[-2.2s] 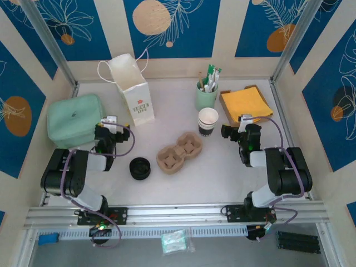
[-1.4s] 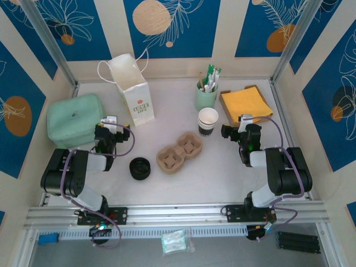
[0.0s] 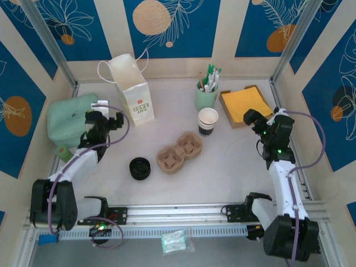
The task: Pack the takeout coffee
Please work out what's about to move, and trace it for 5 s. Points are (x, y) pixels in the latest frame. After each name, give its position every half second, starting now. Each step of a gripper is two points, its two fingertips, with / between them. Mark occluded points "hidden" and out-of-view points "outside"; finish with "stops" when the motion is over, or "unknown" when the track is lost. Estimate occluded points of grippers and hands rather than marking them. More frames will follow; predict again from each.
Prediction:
brown pulp cup carrier: (179, 152) (179, 152) (179, 152) (179, 151) (178, 150) (177, 148) (176, 144) (172, 131) (166, 110) stops
robot's left gripper: (96, 112)/(117, 112) (116, 121)/(137, 122) (126, 136)/(146, 138) (127, 137)/(147, 139) (128, 138)/(149, 139) (125, 132)/(146, 133) (116, 119)/(138, 117) (115, 117)/(137, 114) (115, 120)/(137, 118) (123, 123)/(144, 121) (144, 126)/(163, 127)
robot's right gripper: (250, 113)/(265, 124) (207, 150)/(222, 154) (188, 158)/(205, 162) (180, 138)/(196, 145) (173, 128)/(188, 133) (170, 174)/(188, 173) (162, 183)/(181, 182) (157, 148)/(175, 151) (158, 124)/(174, 129) (175, 111)/(191, 115) (203, 108)/(212, 110)

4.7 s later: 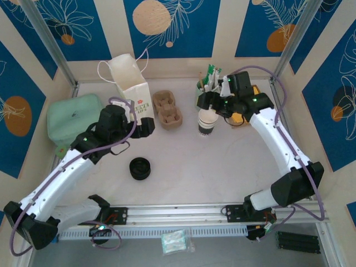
brown paper cup: (208, 117) (208, 117) (208, 117) (208, 116) (209, 114) (210, 111) (209, 109) (204, 122) (196, 146) (194, 153) (192, 159)
robot's left gripper: (131, 123)/(151, 122) (150, 128)/(170, 129) (153, 131)/(173, 132) (155, 131)/(174, 131) (155, 131)/(175, 131) (156, 131)/(175, 132) (157, 132)/(176, 132) (151, 139)/(170, 138) (141, 142)/(161, 140) stops
robot's right gripper: (199, 104)/(212, 109) (201, 110)/(209, 111) (198, 115)/(204, 114) (199, 117)/(204, 115) (202, 115)/(202, 115) (202, 112)/(202, 111) (202, 100)/(202, 100) (193, 118)/(193, 118) (189, 154)/(189, 154) (187, 158)/(187, 158) (184, 161)/(188, 158)

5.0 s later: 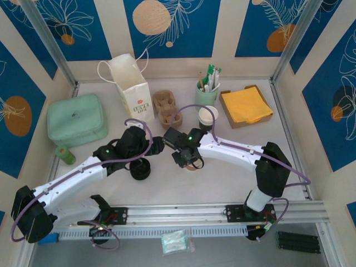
black cup lid: (140, 167) (140, 167) (140, 167) (140, 167) (140, 167) (140, 167) (140, 167) (144, 163) (148, 157) (151, 152) (154, 151)
stack of black lids: (140, 170) (140, 170) (140, 170) (140, 170) (140, 170) (140, 170) (140, 170) (144, 165) (148, 159) (151, 154) (154, 152)
robot's left gripper: (141, 143)/(160, 141) (135, 141)/(154, 137) (115, 136)/(130, 127) (108, 142)/(120, 129) stops
robot's right gripper: (184, 161)/(188, 158) (175, 155)/(182, 151) (145, 168)/(153, 162) (129, 172)/(137, 167) (130, 173)/(137, 167) (131, 173)/(137, 168) (132, 173)/(137, 168) (134, 172)/(137, 169) (138, 166)/(139, 165) (145, 156)/(146, 155) (146, 155)/(149, 153)

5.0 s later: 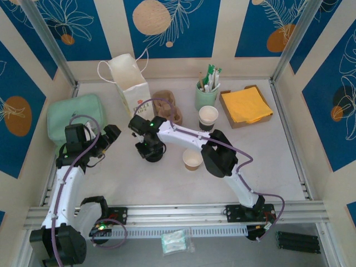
black cup lid: (154, 151) (154, 150) (154, 149) (154, 147) (162, 131) (181, 118) (200, 115) (201, 111) (194, 109) stops
robot's left gripper: (108, 144)/(119, 131) (108, 144)/(119, 131) (109, 144)/(119, 131) (109, 144)/(120, 131) (111, 141)/(121, 129) (137, 132)/(147, 122) (173, 126)/(181, 117) (186, 116)/(186, 104) (189, 113)/(185, 100) (191, 113)/(186, 100) (193, 111)/(187, 100)
robot's right gripper: (146, 155)/(149, 153) (145, 155)/(150, 152) (147, 152)/(150, 151) (147, 149)/(147, 149) (147, 134)/(147, 134) (175, 118)/(175, 118) (200, 111)/(200, 111) (200, 107)/(200, 107) (193, 106)/(193, 106) (191, 105)/(191, 105) (190, 105)/(190, 105)

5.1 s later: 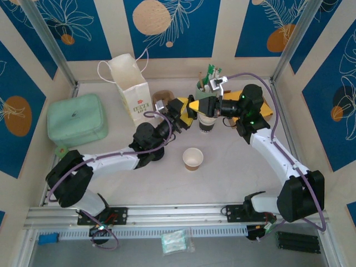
black cup lid: (192, 107) (191, 110) (190, 113) (187, 126) (188, 143) (194, 152) (194, 155) stops
robot's left gripper: (193, 110)/(188, 100) (193, 110)/(188, 101) (189, 114)/(190, 107) (181, 121)/(192, 121) (182, 137)/(194, 140) (187, 145)/(200, 150) (188, 149)/(200, 154) (188, 150)/(200, 156) (188, 151)/(200, 157) (187, 151)/(202, 158) (188, 147)/(205, 154)
robot's right gripper: (190, 105)/(190, 105) (190, 104)/(190, 105) (205, 109)/(208, 112) (204, 141)/(212, 145) (205, 152)/(214, 156) (207, 155)/(216, 158) (210, 155)/(220, 158) stops

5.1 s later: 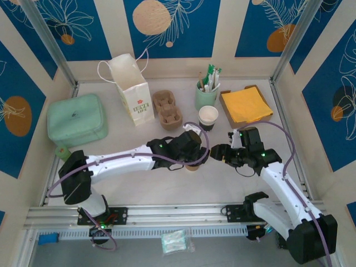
robot's left gripper: (187, 145)/(205, 152) (169, 145)/(187, 149) (170, 147)/(188, 150) (171, 151)/(188, 154) (172, 152)/(189, 155) (175, 148)/(193, 151) (164, 146)/(182, 146) (163, 154)/(181, 154) (166, 155)/(183, 154) stops
robot's right gripper: (211, 154)/(220, 158) (203, 154)/(213, 156) (200, 156)/(210, 158) stops

